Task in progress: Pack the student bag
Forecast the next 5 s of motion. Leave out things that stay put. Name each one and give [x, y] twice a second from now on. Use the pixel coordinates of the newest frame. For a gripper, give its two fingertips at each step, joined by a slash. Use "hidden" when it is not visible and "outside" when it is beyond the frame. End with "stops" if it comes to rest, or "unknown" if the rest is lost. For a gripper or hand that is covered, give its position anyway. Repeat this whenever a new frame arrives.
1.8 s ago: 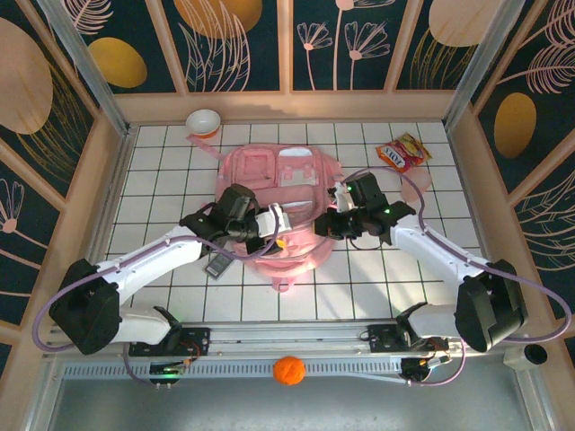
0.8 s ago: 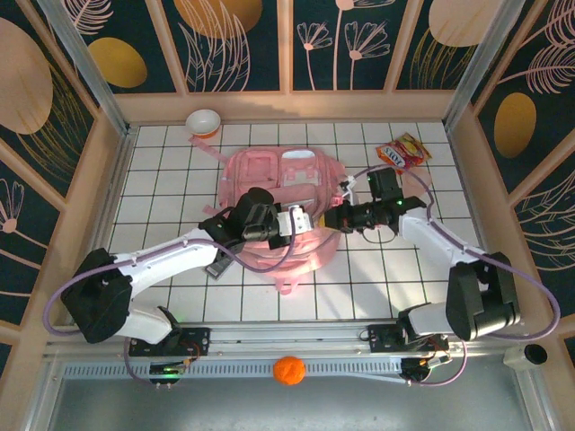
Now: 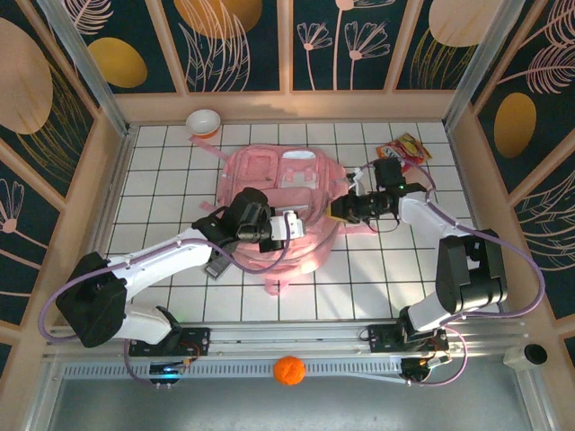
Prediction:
robot's left gripper: [295, 230]/[295, 230] [291, 237]/[291, 237] [275, 235]/[275, 235] [275, 236]/[275, 236] [275, 235]/[275, 235] [275, 236]/[275, 236] [275, 236]/[275, 236] [276, 236]/[276, 236] [276, 232]/[277, 240] [263, 211]/[268, 237] [266, 225]/[266, 229]
robot's right gripper: [327, 214]/[329, 215] [332, 208]/[338, 211] [327, 212]/[334, 202] [309, 233]/[312, 222] [318, 223]/[318, 223] [325, 208]/[327, 205] [313, 227]/[316, 218] [321, 218]/[321, 218] [324, 211]/[327, 207] [325, 216]/[331, 204] [317, 224]/[323, 212]

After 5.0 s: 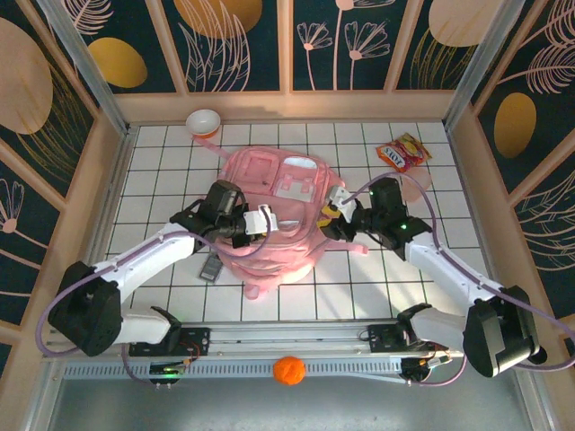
robot's left gripper: [265, 225]/[266, 229] [270, 228]/[270, 228] [271, 229]/[271, 229] [272, 228]/[272, 228] [272, 225]/[272, 225] [270, 213]/[270, 213] stops
robot's right gripper: [317, 224]/[323, 212] [317, 227]/[323, 216] [306, 225]/[311, 212] [307, 225]/[308, 219] [308, 223]/[308, 223] [308, 219]/[308, 219] [308, 230]/[309, 227] [323, 222]/[326, 213] [309, 228]/[311, 219] [321, 225]/[323, 217] [309, 224]/[311, 217]

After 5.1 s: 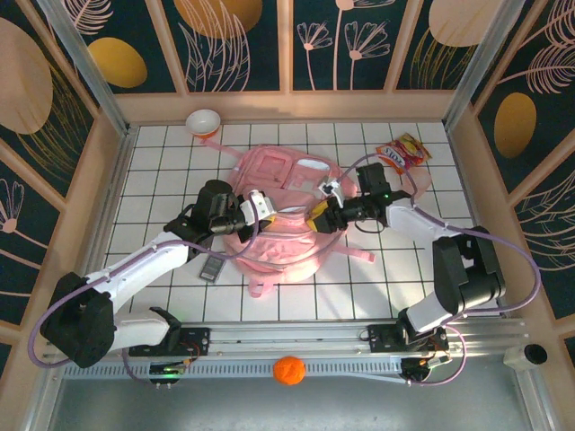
pink backpack: [286, 214] [286, 214] [287, 213] [290, 215] [290, 217] [288, 218] [288, 218] [288, 218] [289, 218] [293, 217] [300, 217]
robot's left gripper: [273, 214]/[273, 214] [273, 214]/[273, 214] [275, 211]/[275, 211] [290, 214]/[291, 214] [285, 197]/[298, 202] [274, 229]/[285, 231] [280, 244]/[291, 247] [289, 248]/[294, 249] [293, 249]/[293, 249] [260, 237]/[260, 237] [250, 228]/[250, 228]
robot's right gripper: [307, 224]/[310, 216] [307, 222]/[308, 221] [304, 220]/[304, 220] [306, 222]/[306, 222] [295, 239]/[295, 239] [292, 239]/[299, 244] [308, 227]/[317, 236] [307, 228]/[317, 236] [304, 237]/[307, 239] [316, 228]/[316, 228] [322, 210]/[335, 216]

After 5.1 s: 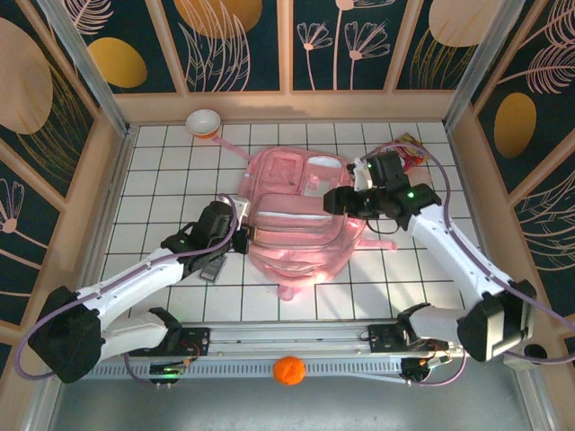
small gray calculator: [212, 268] [212, 268] [212, 268] [212, 268] [212, 268] [212, 268] [211, 268] [225, 246] [246, 227] [266, 221] [267, 225]
robot's left gripper: [252, 229]/[252, 229] [255, 229]/[255, 229] [253, 228]/[253, 228] [254, 216]/[254, 216] [223, 216]/[245, 214] [201, 266]/[228, 260] [203, 265]/[221, 261] [215, 248]/[229, 240] [241, 224]/[252, 213] [260, 220]/[269, 209] [259, 224]/[272, 207]
robot's right gripper: [323, 206]/[337, 208] [281, 229]/[289, 213] [279, 227]/[280, 226] [289, 222]/[289, 220] [293, 210]/[293, 209] [292, 211]/[292, 210] [292, 211]/[292, 210] [286, 205]/[287, 204] [277, 201]/[278, 201] stops

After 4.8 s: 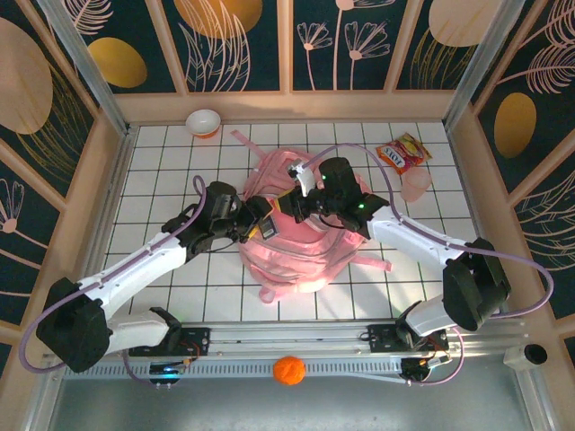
pink backpack: [303, 222] [303, 222] [303, 223] [303, 223] [305, 227] [312, 240] [312, 243] [312, 243] [311, 242] stops
small gray calculator: [265, 225] [270, 224] [276, 222] [285, 219] [295, 222] [312, 232] [315, 236] [315, 237] [315, 236] hidden hidden
robot's left gripper: [258, 225]/[270, 209] [261, 221]/[271, 207] [261, 231]/[268, 222] [277, 231]/[280, 227] [265, 224]/[274, 216] [253, 216]/[267, 234] [268, 233]/[272, 252] [273, 244]/[274, 250] [270, 241]/[270, 241] stops
robot's right gripper: [275, 201]/[276, 200] [275, 201]/[276, 200] [274, 200]/[275, 200] [273, 201]/[274, 201] [281, 208]/[282, 207] [300, 232]/[300, 231] [304, 232]/[304, 230] [303, 223]/[303, 222] [306, 221]/[310, 210] [321, 252]/[327, 260] [306, 253]/[310, 266]

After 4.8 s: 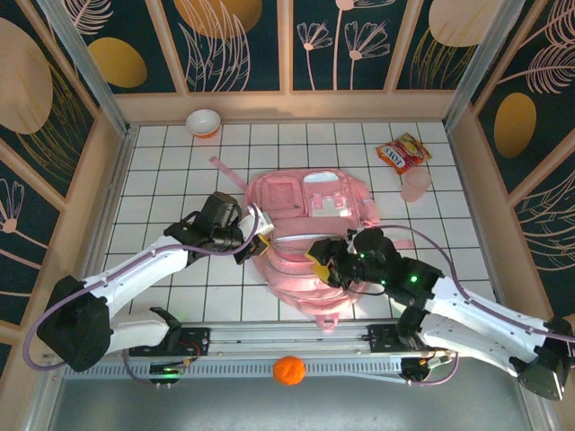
pink backpack: [311, 241] [309, 237] [307, 232] [304, 223] [308, 220] stops
robot's left gripper: [267, 243]/[267, 243] [269, 248]/[269, 248] [273, 255]/[273, 255] [284, 251]/[287, 254] [277, 228]/[285, 255] [288, 229]/[291, 248] [295, 239]/[295, 239] [297, 236]/[300, 250] [296, 230]/[293, 256] [306, 241]/[306, 241] [309, 240]/[309, 240]
robot's right gripper: [306, 254]/[312, 267] [304, 247]/[305, 250] [302, 234]/[302, 235] [292, 219]/[292, 220] [312, 220]/[312, 221] [311, 218]/[312, 218] [327, 208]/[334, 210] [327, 244]/[338, 242] [329, 234]/[339, 234] [335, 233]/[345, 233] [326, 248]/[337, 245]

